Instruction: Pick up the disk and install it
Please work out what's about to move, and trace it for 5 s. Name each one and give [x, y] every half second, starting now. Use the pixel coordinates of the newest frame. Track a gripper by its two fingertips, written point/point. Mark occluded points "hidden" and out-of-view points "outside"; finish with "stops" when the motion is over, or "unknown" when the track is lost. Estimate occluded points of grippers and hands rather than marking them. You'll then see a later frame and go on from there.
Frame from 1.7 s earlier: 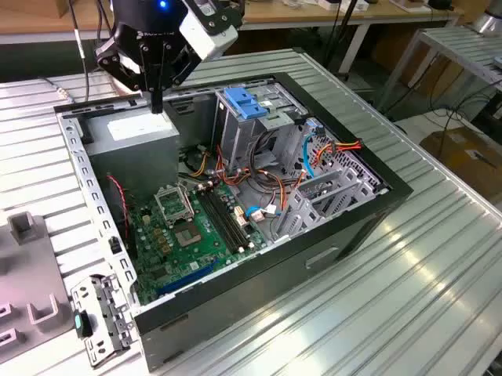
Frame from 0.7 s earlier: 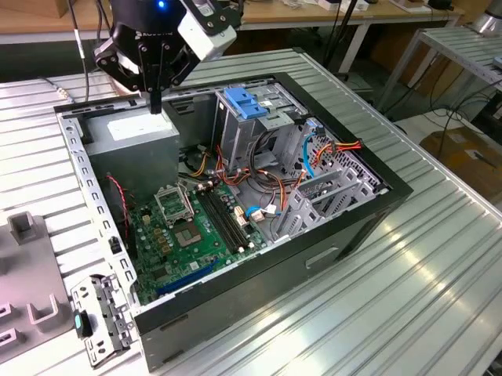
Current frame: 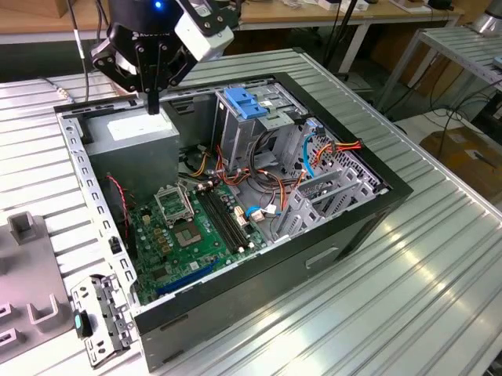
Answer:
gripper: [155, 113]/[155, 113] [154, 114]/[153, 114] [151, 114]/[151, 114] [149, 115]/[149, 115] [148, 115]/[148, 115] [147, 116]/[146, 116] [145, 117]/[144, 117] [143, 117]/[143, 117] [141, 118]/[141, 118] stops

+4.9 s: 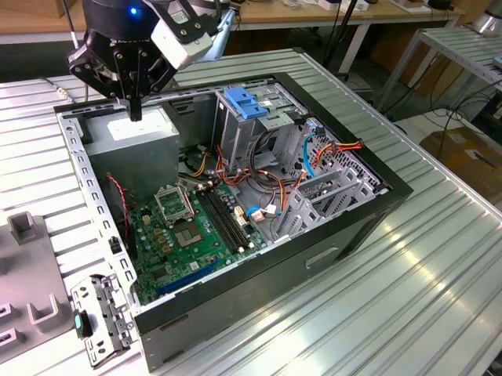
gripper: [138, 120]/[138, 120] [137, 120]/[137, 120] [136, 121]/[135, 121] [135, 122]/[134, 122] [134, 122]/[133, 123] [132, 123]/[132, 123] [132, 124]/[131, 124] [130, 125]/[130, 125] [129, 125]/[129, 125] stops

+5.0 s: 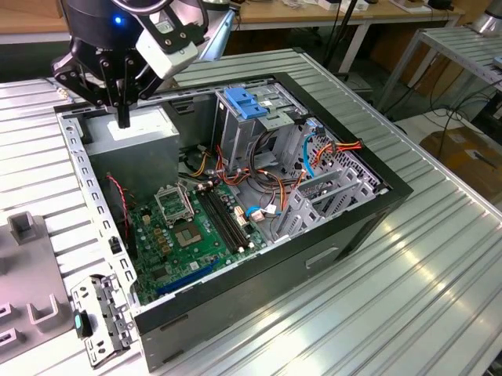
gripper: [127, 127]/[126, 127] [126, 127]/[125, 127] [124, 128]/[124, 128] [120, 129]/[120, 129] [115, 131]/[114, 131] [109, 132]/[109, 132] [109, 130]/[109, 130] [107, 129]/[107, 129] [94, 132]/[93, 132] [70, 135]/[69, 135] [70, 135]/[69, 135]

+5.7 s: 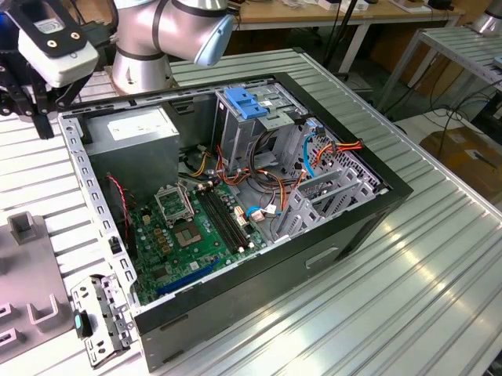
gripper: [49, 139]/[49, 139] [31, 141]/[31, 141] [21, 143]/[20, 143] [21, 143]/[20, 143] [20, 143]/[19, 144] [16, 144]/[15, 144] [9, 146]/[9, 146] [4, 147]/[4, 147] [4, 147]/[3, 147] [3, 147]/[3, 147] outside

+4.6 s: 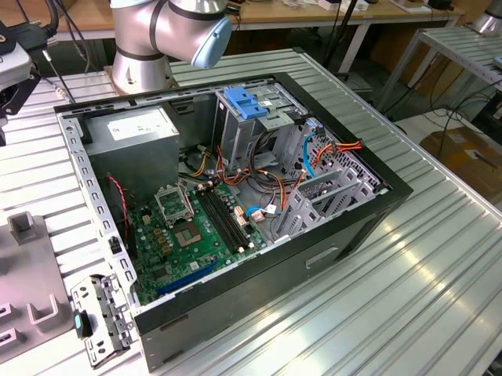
gripper: [2, 147]/[2, 148] outside outside outside outside outside outside outside outside outside outside

